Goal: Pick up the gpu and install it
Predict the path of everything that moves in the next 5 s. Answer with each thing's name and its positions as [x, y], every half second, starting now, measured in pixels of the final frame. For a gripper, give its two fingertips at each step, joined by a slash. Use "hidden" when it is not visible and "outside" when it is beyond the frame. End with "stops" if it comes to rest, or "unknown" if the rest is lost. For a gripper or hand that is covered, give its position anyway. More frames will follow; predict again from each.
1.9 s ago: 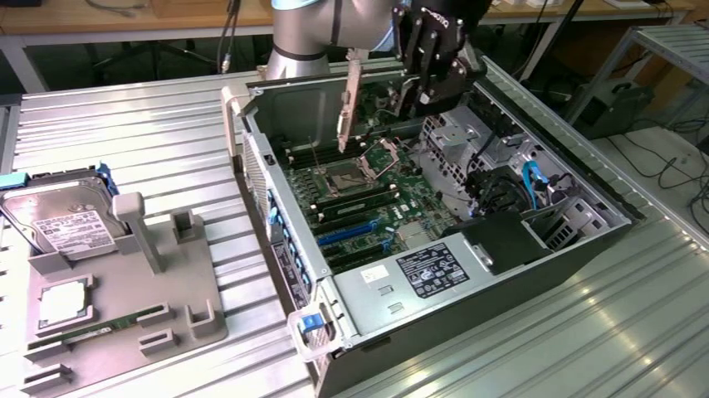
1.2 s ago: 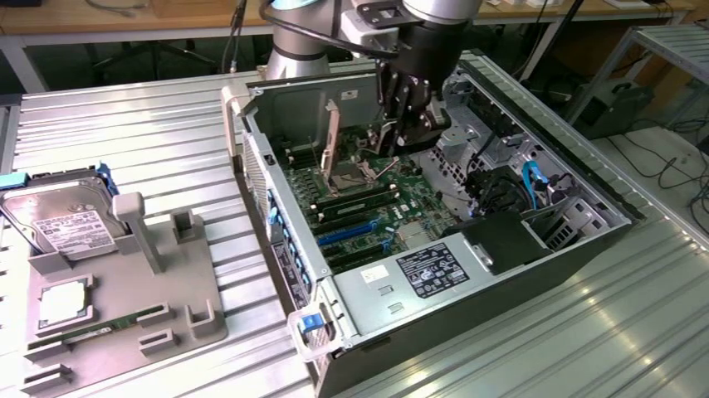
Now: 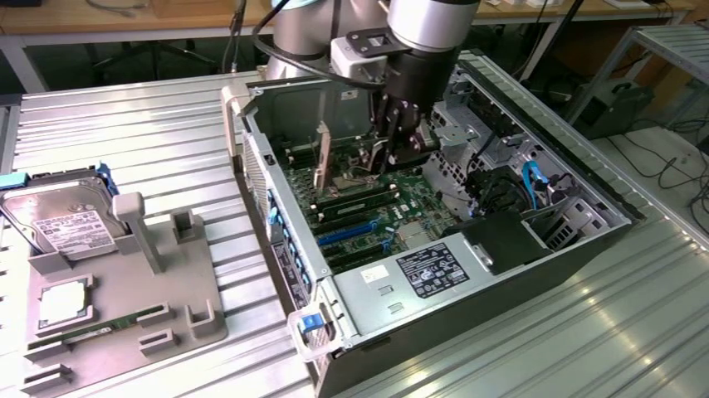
graphics card: [369, 155] [364, 162] [361, 169] [360, 177] [358, 182] [356, 187] [353, 192] [351, 197] [348, 201] stops
gripper: [381, 159]/[387, 169] [377, 167]/[383, 177] [375, 174]/[381, 184] [371, 181]/[377, 191] [369, 187]/[375, 197] [367, 192]/[373, 202] [363, 199]/[369, 209] [362, 203]/[368, 214] [359, 206]/[365, 217] stops

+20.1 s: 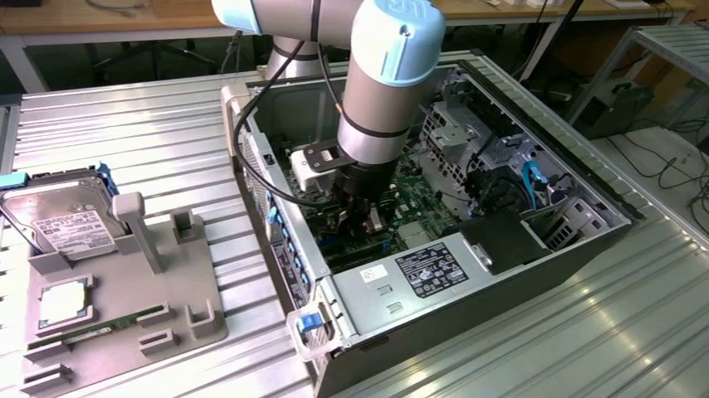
gripper: [344, 224]/[351, 238] [345, 226]/[350, 236] [344, 224]/[351, 238] [344, 224]/[351, 238] [344, 220]/[353, 238] [346, 212]/[355, 230] [349, 204]/[358, 222] [351, 195]/[361, 213] [353, 195]/[360, 208] [357, 201]/[357, 202] [357, 201]/[357, 202]

